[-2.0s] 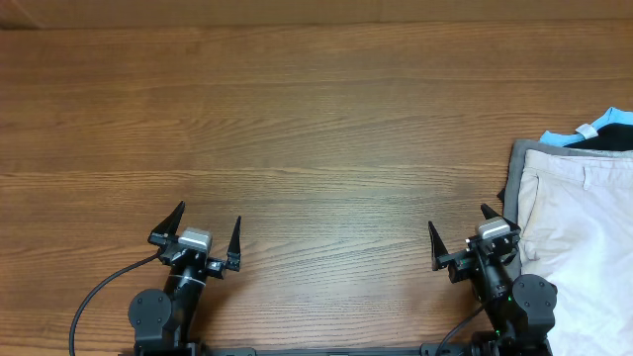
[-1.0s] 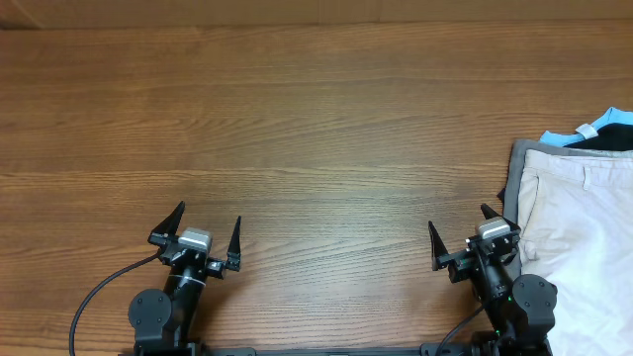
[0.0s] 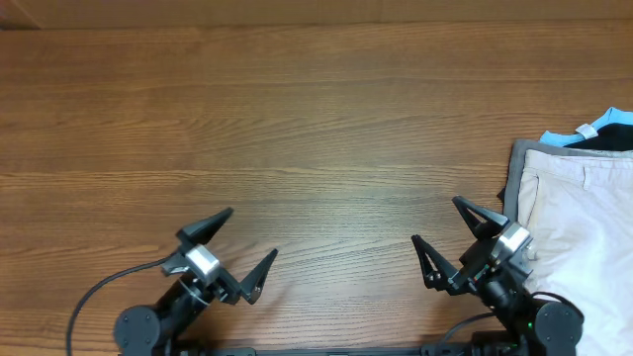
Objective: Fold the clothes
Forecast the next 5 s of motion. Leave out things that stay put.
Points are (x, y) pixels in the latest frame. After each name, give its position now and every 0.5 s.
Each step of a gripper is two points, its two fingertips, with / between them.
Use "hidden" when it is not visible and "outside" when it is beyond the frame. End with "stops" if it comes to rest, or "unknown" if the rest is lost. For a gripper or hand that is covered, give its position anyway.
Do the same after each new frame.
beige shorts: (586, 249) (586, 249) (586, 249) (586, 249) (586, 249) (586, 249) (584, 247) (537, 229) (474, 212) (465, 211) (463, 211)
robot's left gripper: (230, 208)/(273, 247) (201, 125)/(250, 148) (232, 88)/(263, 97) (240, 104)/(269, 100) (239, 105)/(270, 101) (238, 106)/(269, 102) (238, 106)/(269, 102) (237, 104)/(269, 101) (198, 103)/(231, 93) (259, 121)/(285, 127) (305, 149)/(308, 150)
robot's right gripper: (416, 234)/(455, 198) (440, 168)/(489, 167) (484, 141)/(526, 171) (509, 156)/(542, 178) (522, 157)/(551, 176) (533, 176)/(540, 181) (548, 154)/(548, 154) (432, 111)/(432, 111) (293, 151)/(316, 145) (378, 127)/(392, 131) (438, 117)/(452, 128)

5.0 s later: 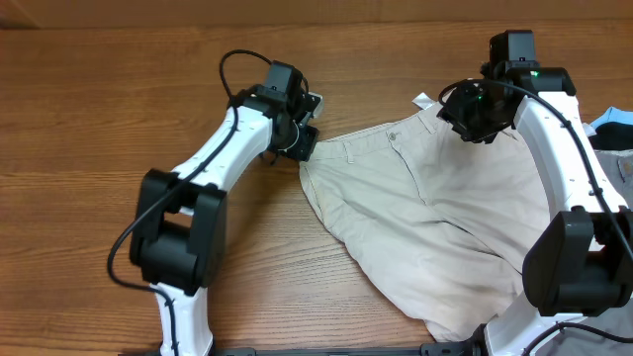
beige shorts: (463, 211) (459, 210) (457, 210) (455, 210) (438, 211) (360, 216) (299, 220) (281, 228) (281, 233) (272, 232) (246, 227)
robot's left gripper: (304, 148)/(308, 149) (298, 154)/(322, 163) (262, 146)/(293, 147) (282, 161)/(310, 160) (272, 186)/(272, 186) (183, 208)/(183, 208) (151, 182)/(160, 178) (139, 117)/(173, 108) (273, 118)/(273, 118) (228, 125)/(228, 125) (178, 136)/(178, 136)
robot's right gripper: (438, 117)/(453, 128) (436, 119)/(451, 128) (437, 118)/(452, 128) (437, 119)/(453, 129) (441, 117)/(449, 123) (367, 125)/(380, 131) (300, 147)/(300, 147) (287, 155)/(297, 156) (367, 115)/(386, 121) (398, 140)/(426, 148) (373, 141)/(394, 148)

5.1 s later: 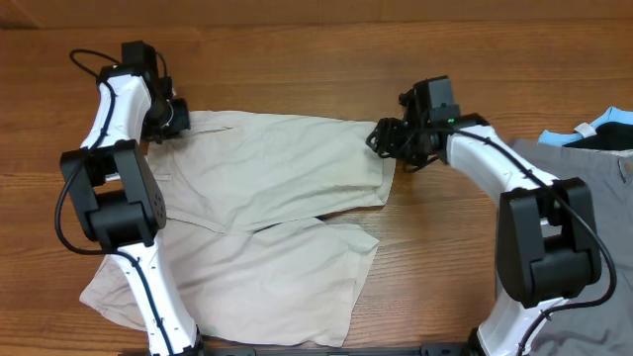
robot's left gripper: (180, 134)/(180, 134) (193, 113)/(193, 113) (260, 104)/(261, 104) (301, 113)/(306, 116) (306, 124)/(311, 127) (307, 124)/(312, 127) (306, 124)/(313, 127) (306, 123)/(313, 127) (306, 123)/(313, 127) (298, 104)/(311, 110) (217, 97)/(247, 101)
robot's right gripper: (367, 143)/(388, 150) (383, 174)/(404, 180) (389, 187)/(406, 193) (375, 193)/(393, 196) (358, 202)/(366, 202) (389, 213)/(389, 213) (370, 208)/(385, 208) (364, 213)/(378, 210) (385, 227)/(386, 227) (388, 215)/(403, 215) (387, 145)/(404, 150)

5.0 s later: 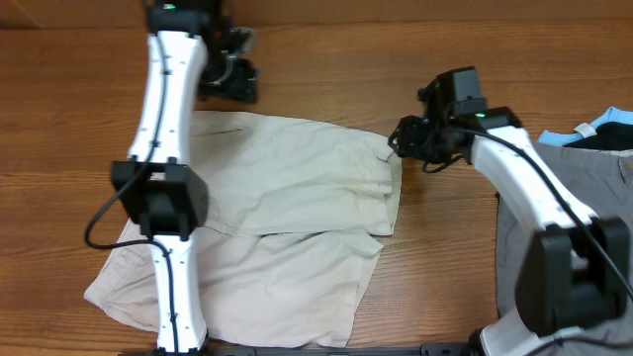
beige shorts: (247, 227) (256, 224) (266, 220) (277, 216) (287, 212) (287, 212) (287, 212) (287, 212) (290, 215) stops
robot's left gripper: (223, 95)/(253, 100) (181, 130)/(209, 125) (193, 152)/(219, 146) (193, 145)/(218, 140) (192, 120)/(217, 116) (188, 102)/(215, 98) (188, 105)/(216, 101) (184, 105)/(213, 101) (183, 105)/(213, 102) (184, 98)/(214, 96) (201, 106)/(201, 106)
robot's right gripper: (389, 143)/(406, 148) (375, 150)/(391, 157) (381, 135)/(381, 135) (408, 93)/(408, 93) (442, 89)/(457, 105) (400, 152)/(416, 159) (403, 180)/(413, 182) (403, 183)/(405, 183) (431, 209)/(431, 210) (432, 205)/(432, 205) (432, 204)/(433, 204)

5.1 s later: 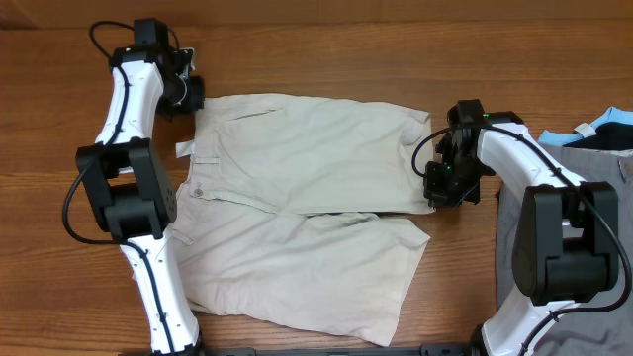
beige shorts: (294, 216) (291, 215) (291, 215) (289, 209) (287, 204) stops
robot's left gripper: (193, 106)/(193, 106) (141, 81)/(157, 77) (217, 103)/(217, 103) (238, 137)/(238, 137) (236, 97)/(241, 97) (203, 30)/(234, 29) (160, 23)/(198, 23) (121, 84)/(178, 86) (148, 139)/(195, 137) stops
robot's right gripper: (433, 205)/(433, 205) (427, 199)/(440, 202) (402, 146)/(402, 146) (382, 132)/(382, 132) (392, 106)/(392, 106) (434, 60)/(442, 66) (451, 96)/(468, 102) (400, 178)/(429, 183) (386, 214)/(386, 214) (393, 218)/(393, 218) (395, 230)/(422, 234)

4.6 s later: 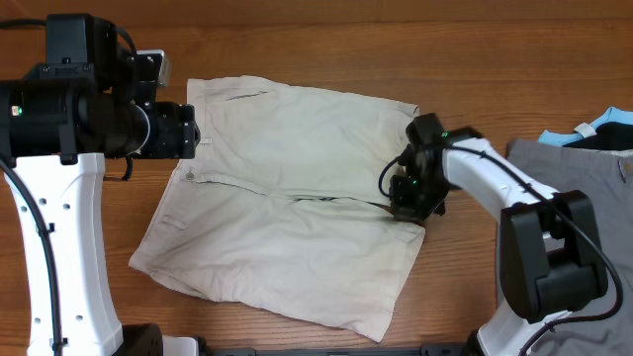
beige shorts: (286, 203) (286, 203) (286, 201) (293, 191) (312, 182) (312, 182) (312, 182) (312, 182) (312, 182) (312, 183) (316, 174)
robot's left gripper: (152, 139)/(199, 138) (152, 139)/(199, 137) (152, 138)/(199, 136) (151, 135)/(199, 133) (148, 133)/(197, 131) (143, 148)/(198, 146) (169, 198)/(218, 192) (177, 243)/(222, 231) (165, 245)/(210, 227) (166, 245)/(210, 227) (166, 254)/(209, 233)
robot's right gripper: (397, 217)/(397, 217) (396, 230)/(425, 234) (399, 238)/(399, 238) (408, 203)/(408, 203) (433, 187)/(451, 197) (453, 197)/(481, 210) (437, 266)/(453, 279) (424, 286)/(442, 304) (420, 285)/(433, 301) (431, 292)/(431, 293) (451, 242)/(451, 242)

